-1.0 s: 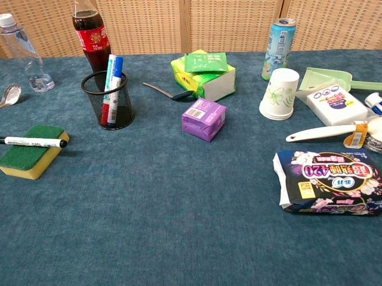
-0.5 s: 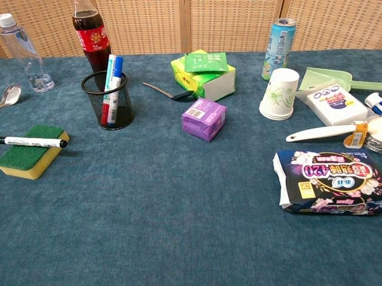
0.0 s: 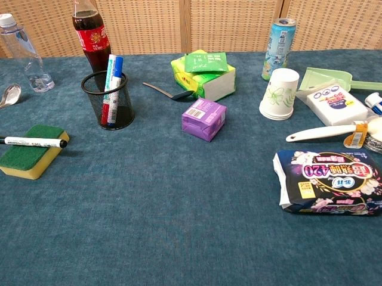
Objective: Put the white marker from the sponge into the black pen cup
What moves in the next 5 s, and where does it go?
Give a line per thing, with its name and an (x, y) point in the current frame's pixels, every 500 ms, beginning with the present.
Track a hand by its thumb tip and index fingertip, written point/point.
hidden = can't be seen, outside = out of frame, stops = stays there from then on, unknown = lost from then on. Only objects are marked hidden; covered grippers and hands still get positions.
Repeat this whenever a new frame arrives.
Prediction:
white marker with black cap: (29, 142) (29, 142) (29, 142) (29, 142) (29, 142) (28, 143) (21, 125) (11, 75) (28, 38) (63, 39) (104, 71)
five-fingered robot hand: outside outside (0, 143)/(4, 120) (4, 146)/(14, 125) (16, 150)/(28, 130) (21, 150)/(24, 136) (16, 132)/(13, 121) (1, 77)/(1, 66) (12, 32)/(14, 22) (48, 29)/(56, 19) (91, 44)/(98, 38)

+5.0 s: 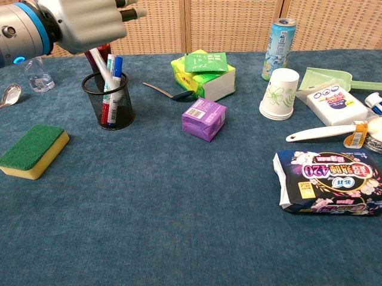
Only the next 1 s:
white marker with black cap: (104, 71) (98, 95) (98, 95)
five-fingered robot hand: (91, 44)/(98, 38) (95, 32)/(110, 9) (10, 33)/(0, 9)

